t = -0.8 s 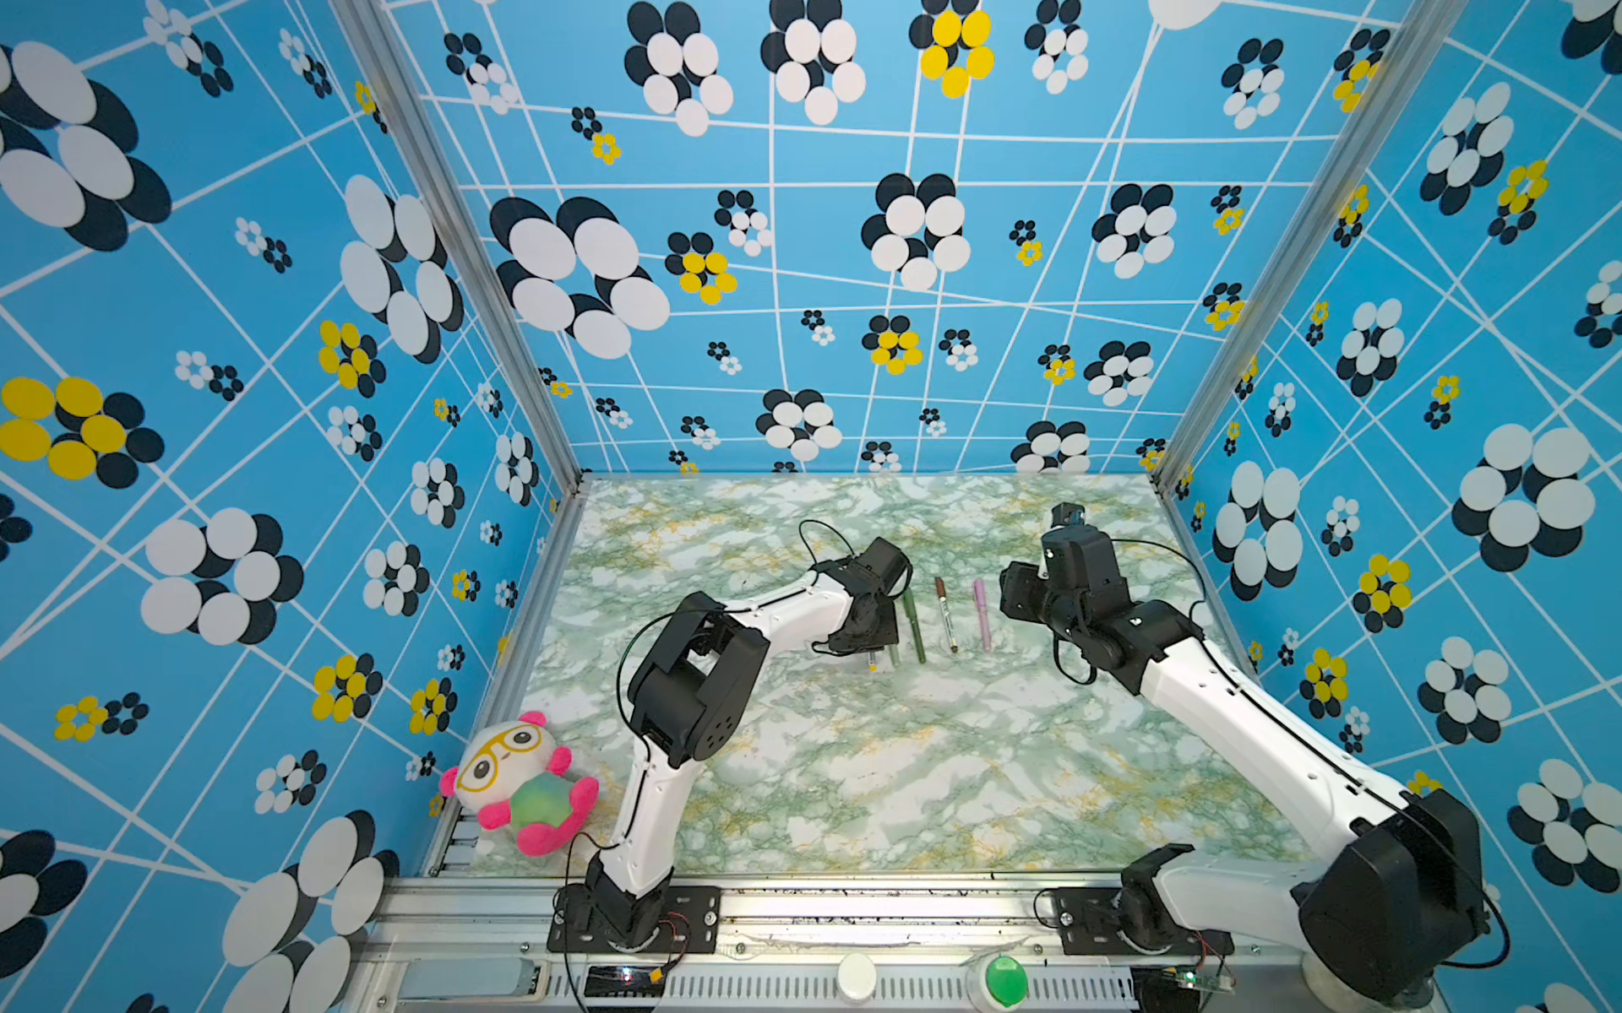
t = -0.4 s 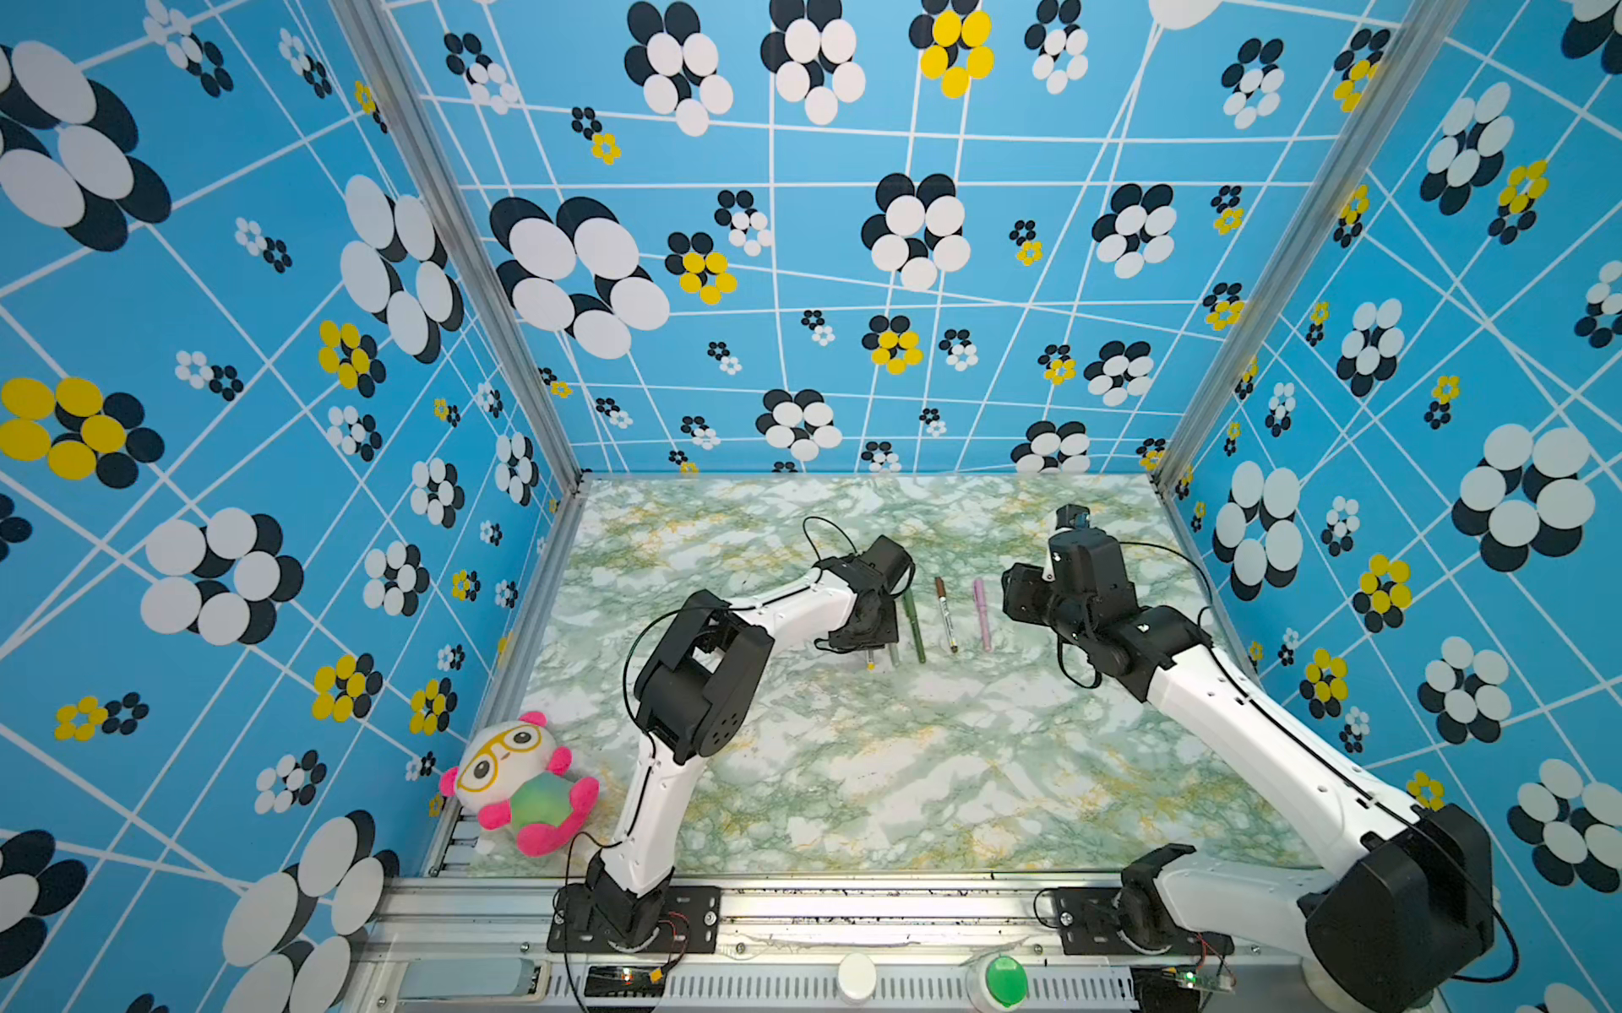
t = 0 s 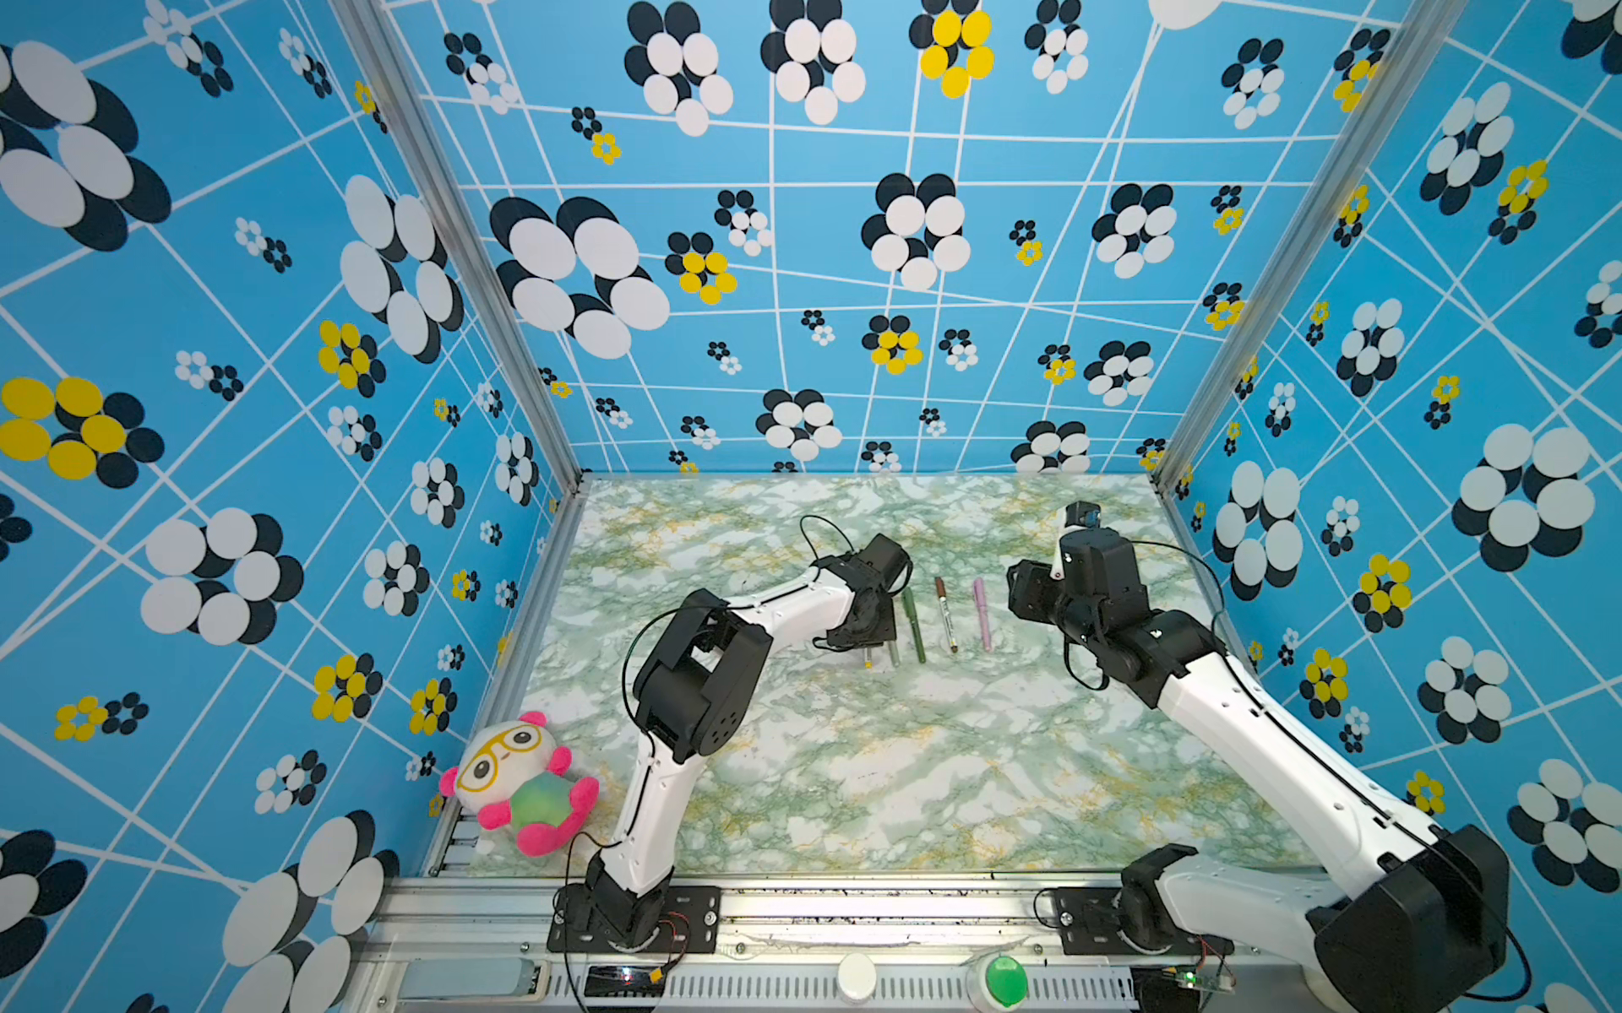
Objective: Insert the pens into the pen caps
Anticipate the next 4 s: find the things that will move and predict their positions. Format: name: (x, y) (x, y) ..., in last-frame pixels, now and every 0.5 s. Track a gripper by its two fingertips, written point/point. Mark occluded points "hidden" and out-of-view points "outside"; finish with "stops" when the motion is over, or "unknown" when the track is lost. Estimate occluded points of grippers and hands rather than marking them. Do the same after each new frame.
robot's left gripper: (863, 638)/(873, 637) (862, 637)/(871, 636) (860, 637)/(872, 635) (842, 609)/(876, 608) (694, 542)/(759, 533) (611, 633)/(673, 611) (612, 630)/(674, 613) (649, 621)/(709, 621) (650, 614)/(709, 614)
robot's right gripper: (1011, 571)/(1045, 578) (1011, 575)/(1045, 582) (1011, 576)/(1045, 582) (1013, 575)/(1048, 581) (1076, 554)/(1116, 565) (1126, 576)/(1192, 602) (1099, 610)/(1163, 631) (1064, 606)/(1125, 616) (1060, 601)/(1121, 610)

